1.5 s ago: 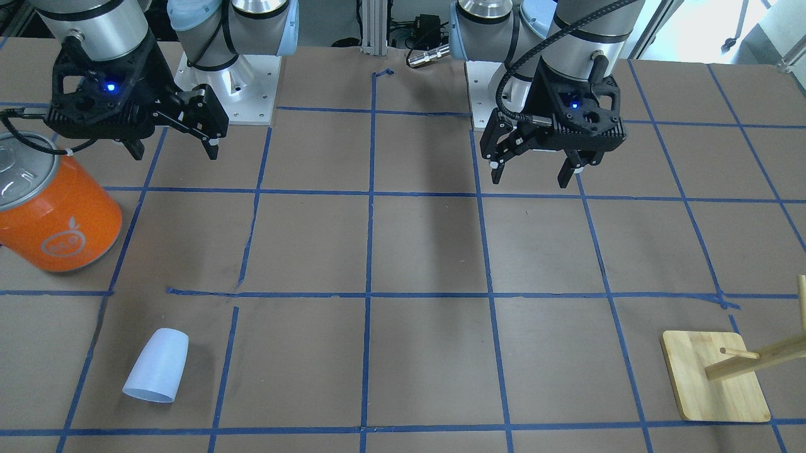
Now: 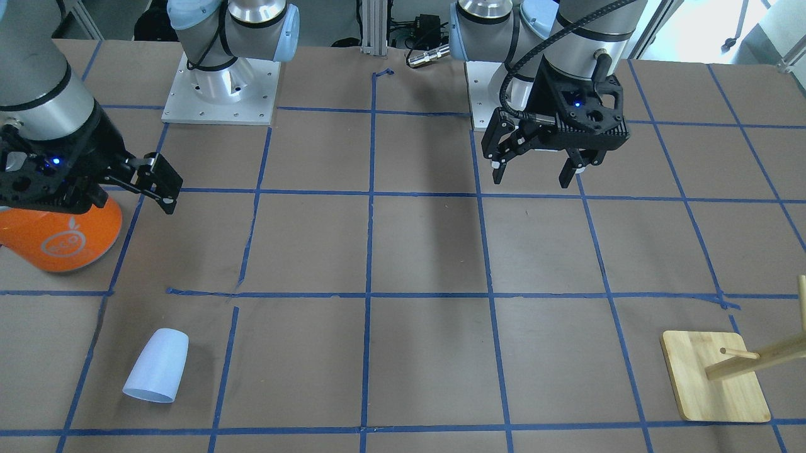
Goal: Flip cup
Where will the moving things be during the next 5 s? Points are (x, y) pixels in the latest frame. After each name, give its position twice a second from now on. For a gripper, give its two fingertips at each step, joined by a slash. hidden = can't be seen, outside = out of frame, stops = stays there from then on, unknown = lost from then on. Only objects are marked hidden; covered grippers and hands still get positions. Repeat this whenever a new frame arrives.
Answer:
light blue cup: (157, 366) (157, 366) (157, 366) (157, 366) (157, 366) (157, 366) (161, 371) (201, 366) (305, 344) (360, 329) (385, 322)
robot's right gripper: (164, 221)/(97, 216) (164, 296)/(102, 290) (159, 348)/(104, 339) (168, 364)/(116, 353) (173, 374)/(123, 364) (178, 382)/(128, 373) (170, 399)/(124, 395) (227, 393)/(175, 399) (341, 346)/(299, 372) (385, 316)/(369, 353) (401, 310)/(404, 346)

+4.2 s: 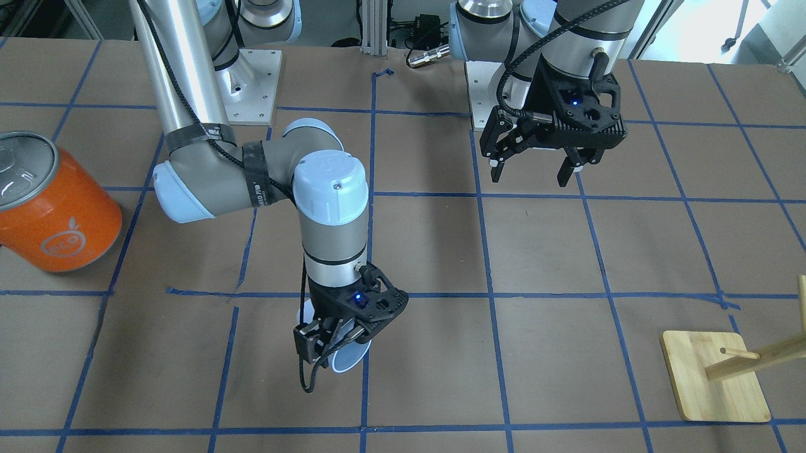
light blue cup: (338, 337) (371, 326) (390, 321) (401, 316) (411, 312) stops
robot's left gripper: (555, 183)/(495, 181) (555, 183)/(495, 180) (555, 184)/(495, 182) (556, 185)/(496, 183) (559, 184)/(499, 182) (560, 183)/(500, 181) (563, 188)/(503, 187) (542, 222)/(487, 219) (494, 276)/(448, 268) (453, 307)/(414, 299) (453, 319)/(417, 315)
robot's right gripper: (358, 335)/(323, 366) (390, 315)/(382, 352) (407, 305)/(413, 340) (418, 298)/(426, 332) (419, 298)/(427, 331) (421, 295)/(430, 334) (425, 284)/(426, 325) (380, 289)/(348, 324) (271, 256)/(212, 276) (217, 201)/(148, 213) (206, 195)/(133, 202)

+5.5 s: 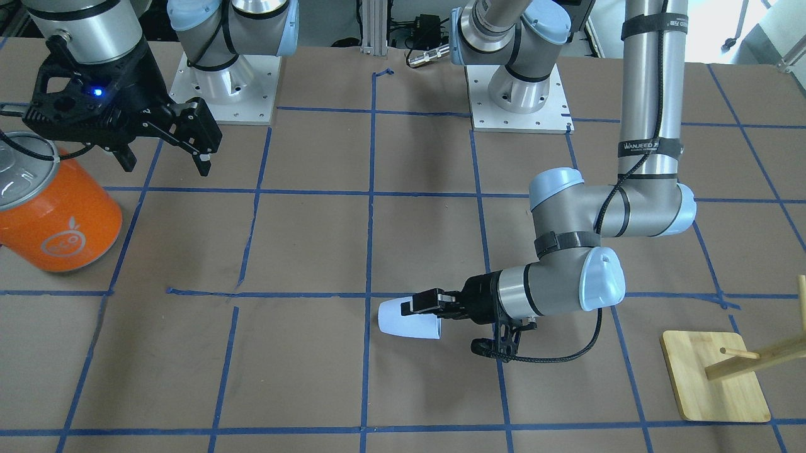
light blue cup: (411, 317) (408, 315) (474, 338) (548, 364) (570, 364) (582, 362) (578, 357) (575, 352) stops
robot's left gripper: (425, 315)/(401, 312) (405, 313)/(403, 313) (439, 323)/(436, 323) (529, 353)/(526, 352) (550, 363)/(547, 362) (568, 355)/(566, 354) (567, 347)/(564, 346) (555, 344)/(552, 344) (568, 345)/(544, 342) (583, 285)/(524, 278) (570, 186)/(505, 182)

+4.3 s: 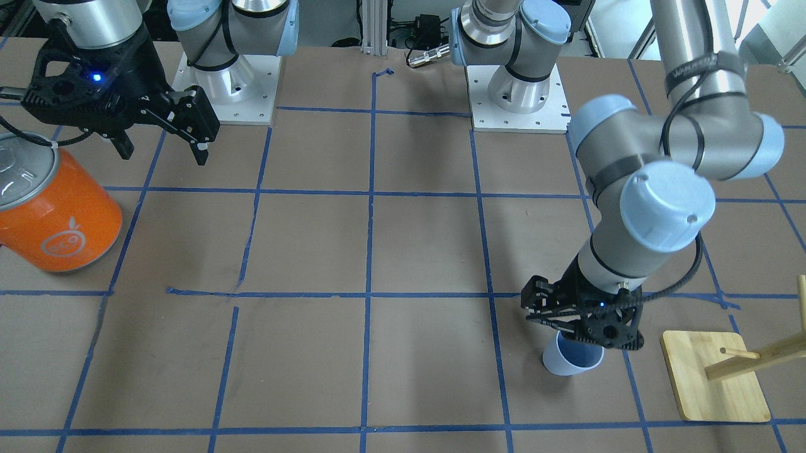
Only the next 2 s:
robot's left gripper: (584, 322)/(535, 316) (577, 222)/(513, 218) (557, 157)/(493, 152) (551, 152)/(488, 146) (551, 153)/(488, 147)

